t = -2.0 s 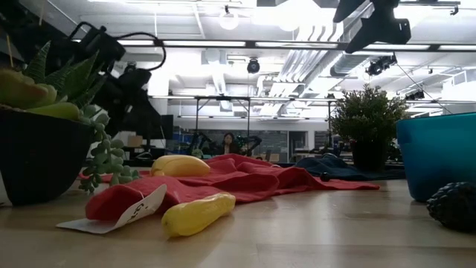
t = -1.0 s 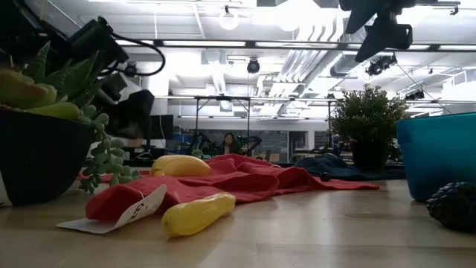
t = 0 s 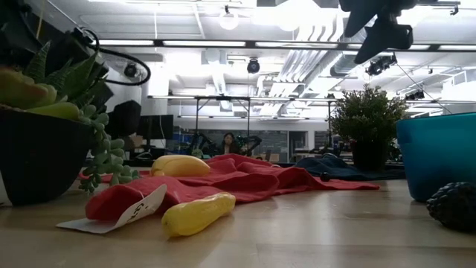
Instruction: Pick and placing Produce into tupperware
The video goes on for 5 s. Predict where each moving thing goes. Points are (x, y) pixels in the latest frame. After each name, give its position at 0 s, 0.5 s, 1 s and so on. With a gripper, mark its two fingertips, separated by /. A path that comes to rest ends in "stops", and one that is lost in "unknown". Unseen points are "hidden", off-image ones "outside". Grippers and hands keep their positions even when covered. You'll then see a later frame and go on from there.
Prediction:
robot's left gripper: (132, 140)/(136, 139) (127, 148)/(135, 148) (129, 152)/(138, 153) (140, 156)/(146, 156) (152, 156)/(157, 156) (162, 158)/(167, 158) (158, 160)/(163, 160) (163, 161)/(167, 161) (165, 161)/(169, 162) stops
robot's right gripper: (347, 39)/(356, 62) (344, 42)/(354, 64) (348, 60)/(359, 77) (347, 60)/(359, 77) (346, 60)/(358, 77) (342, 64)/(355, 79) (342, 63)/(354, 79) (340, 64)/(353, 79) (337, 65)/(351, 80) stops

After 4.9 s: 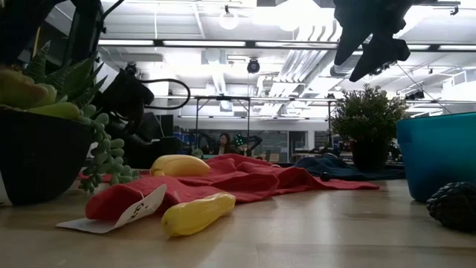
robot's left gripper: (163, 162)/(171, 162) (159, 161)/(169, 161) (162, 161)/(172, 162) (166, 162)/(177, 162) (164, 162)/(175, 162) (163, 163)/(173, 163) (166, 163)/(169, 163) (166, 163)/(169, 163) (167, 163)/(169, 163) (174, 160)/(176, 160) (188, 130)/(190, 130)

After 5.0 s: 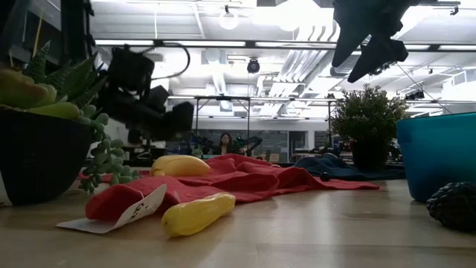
robot's left gripper: (188, 130)/(190, 130) (194, 89)/(196, 88) (191, 42)/(191, 40) outside outside outside outside outside outside outside outside
robot's right gripper: (334, 67)/(348, 81) (326, 61)/(341, 77) (292, 17)/(307, 45) outside/(290, 25) outside outside outside stops

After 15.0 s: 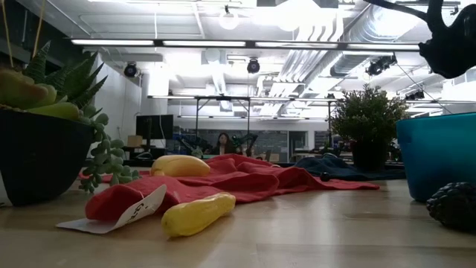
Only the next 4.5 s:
robot's right gripper: outside outside outside outside (358, 7)/(368, 21) (302, 24)/(307, 34) (291, 73)/(290, 77) (278, 132)/(277, 131) (271, 141)/(272, 141) (275, 150)/(279, 153)

